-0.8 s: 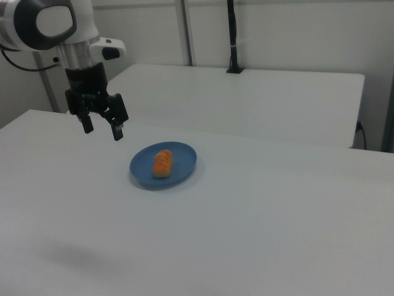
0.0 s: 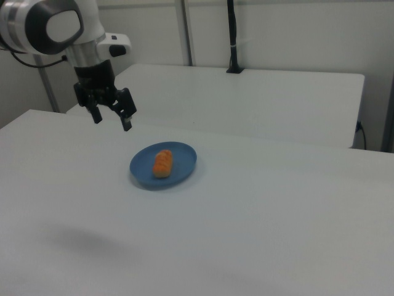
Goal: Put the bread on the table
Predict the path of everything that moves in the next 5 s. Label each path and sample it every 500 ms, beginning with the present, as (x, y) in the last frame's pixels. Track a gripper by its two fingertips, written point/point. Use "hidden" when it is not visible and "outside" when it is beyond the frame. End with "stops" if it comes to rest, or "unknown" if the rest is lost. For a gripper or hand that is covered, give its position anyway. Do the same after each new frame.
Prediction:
golden bread roll: (163, 164) (163, 164) (163, 164) (163, 164) (158, 162) (140, 153) (122, 145) (107, 145) (97, 158) stops
gripper: (127, 130)/(100, 123) (157, 124)/(130, 120) (178, 143)/(154, 140) (178, 159)/(155, 156) (174, 162)/(156, 161) (166, 158)/(158, 158) (147, 140)/(139, 139) (106, 142)/(98, 140) (102, 158)/(94, 156) (105, 154)/(86, 149) (109, 136)/(89, 135)

